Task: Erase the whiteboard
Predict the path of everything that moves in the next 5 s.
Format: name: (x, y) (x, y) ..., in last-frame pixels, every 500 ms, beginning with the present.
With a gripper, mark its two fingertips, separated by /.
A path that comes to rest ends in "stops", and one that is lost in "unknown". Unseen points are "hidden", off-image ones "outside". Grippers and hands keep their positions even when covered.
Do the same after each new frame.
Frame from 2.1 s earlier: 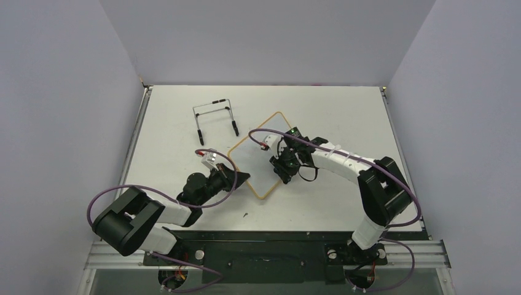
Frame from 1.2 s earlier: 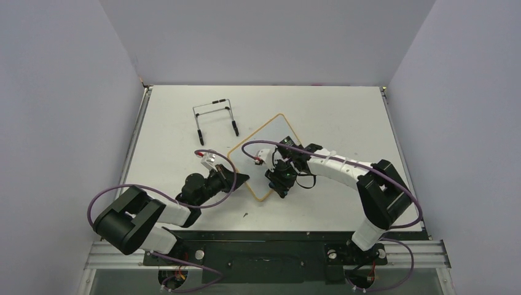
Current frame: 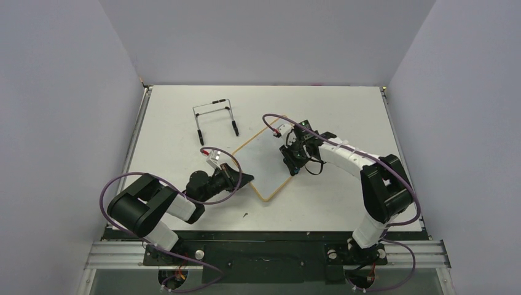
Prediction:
wood-framed whiteboard: (275, 158) (275, 157) (275, 156) (276, 156) (276, 157) (277, 158) (279, 160) (282, 164) (285, 168) (283, 166) (282, 164)
blue eraser: (291, 167) (281, 171) (284, 167) (282, 167) (284, 161) (286, 162) (279, 166) (288, 160) (296, 154) stops
robot's left gripper: (253, 176)/(254, 176) (254, 177)/(255, 176) (255, 177)/(256, 177) (256, 177)/(257, 177) (257, 178)/(257, 178) (257, 179)/(258, 179) stops
robot's right gripper: (289, 167)/(292, 164) (282, 170)/(285, 167) (283, 167)/(285, 164) (288, 158)/(291, 156) (280, 162)/(283, 159) (288, 162)/(290, 159) (285, 157)/(288, 155) (284, 169)/(286, 166) (295, 156)/(298, 153) stops

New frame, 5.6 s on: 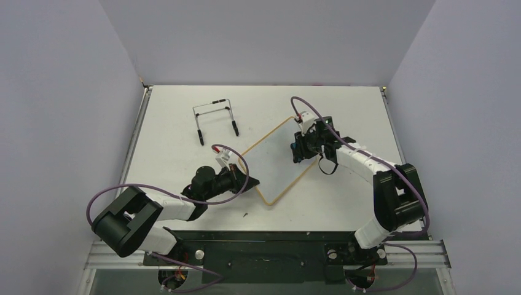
blue eraser: (296, 152) (286, 159) (280, 164) (278, 168) (283, 165) (295, 158) (291, 163) (285, 167) (288, 165) (291, 164) (296, 162)
robot's right gripper: (294, 153)/(297, 152) (293, 154)/(296, 153) (294, 153)/(297, 152) (284, 163)/(287, 161) (291, 156)/(294, 155) (293, 159)/(297, 158) (291, 162)/(294, 161) (290, 164)/(293, 163) (290, 159)/(293, 158) (291, 165)/(294, 163) (302, 158)/(305, 157)

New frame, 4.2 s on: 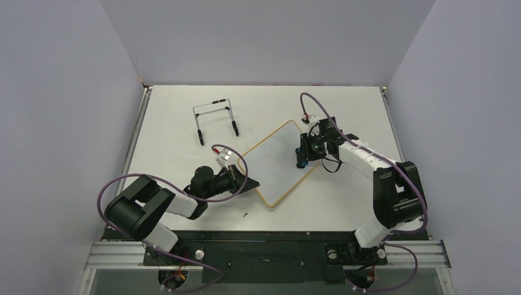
blue eraser: (300, 158) (283, 169) (304, 158) (306, 156) (294, 163) (284, 162) (288, 161) (295, 159) (302, 158) (306, 163) (309, 168)
robot's right gripper: (299, 158)/(302, 157) (283, 169)/(286, 167) (299, 160)/(302, 159) (299, 159)/(302, 157) (295, 163)/(298, 161) (292, 161)/(295, 159) (266, 166)/(268, 162) (287, 154)/(290, 151) (300, 158)/(303, 157) (304, 165)/(308, 163) (306, 168)/(310, 166)

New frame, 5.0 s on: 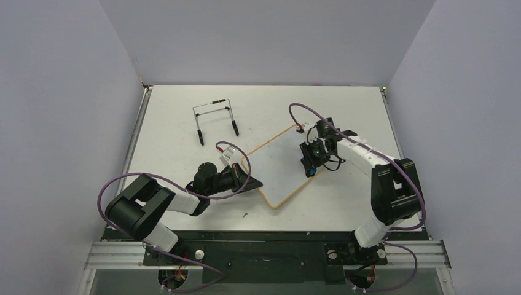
blue eraser: (309, 168) (299, 172) (301, 169) (315, 165) (307, 167) (316, 162) (304, 172) (318, 167) (315, 170) (319, 164) (312, 162)
robot's right gripper: (307, 168)/(310, 166) (309, 170)/(312, 168) (302, 167)/(305, 165) (314, 165)/(317, 164) (305, 166)/(308, 164) (317, 161)/(320, 159) (301, 172)/(303, 171) (317, 167)/(321, 166) (308, 172)/(311, 171) (318, 165)/(321, 164) (307, 167)/(310, 165)

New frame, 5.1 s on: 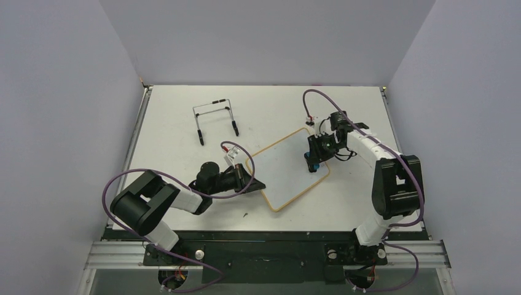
blue eraser: (311, 162) (320, 165) (322, 167) (323, 161) (322, 169) (301, 166) (320, 171) (289, 175) (284, 167) (287, 157) (300, 161)
robot's right gripper: (310, 163)/(313, 161) (319, 164)/(322, 162) (317, 172)/(320, 170) (321, 161)/(325, 160) (320, 171)/(323, 169) (299, 166)/(302, 164) (321, 170)/(324, 169) (286, 182)/(287, 179) (304, 157)/(307, 154) (277, 170)/(279, 166) (308, 156)/(311, 154)

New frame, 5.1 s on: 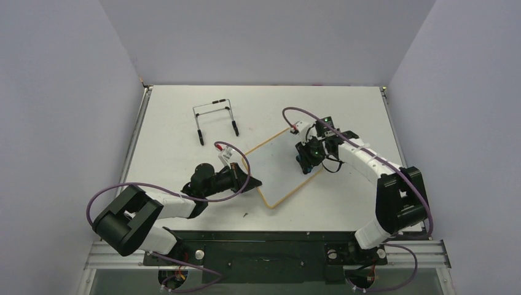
wood-framed whiteboard: (284, 165) (285, 165) (284, 164) (285, 166) (285, 167) (284, 166) (284, 165) (283, 164) (284, 161) (280, 152) (274, 143)
blue eraser: (304, 165) (283, 154) (305, 164) (302, 150) (301, 144) (304, 151) (300, 154) (279, 160) (270, 166) (268, 165) (278, 157)
robot's left gripper: (261, 182)/(262, 182) (261, 181)/(261, 181) (260, 181)/(261, 181) (261, 181)/(261, 181) (261, 183)/(262, 183) (260, 184)/(261, 184) (259, 181)/(260, 181) (259, 181)/(260, 181) (258, 180)/(259, 181) (255, 171)/(256, 171) (252, 165)/(252, 165)
robot's right gripper: (302, 165)/(305, 162) (284, 155)/(287, 152) (304, 164)/(307, 161) (281, 152)/(284, 149) (286, 149)/(289, 146) (272, 163)/(274, 160) (301, 156)/(304, 153) (296, 139)/(299, 137) (297, 158)/(299, 156) (262, 167)/(264, 164) (272, 158)/(275, 157)

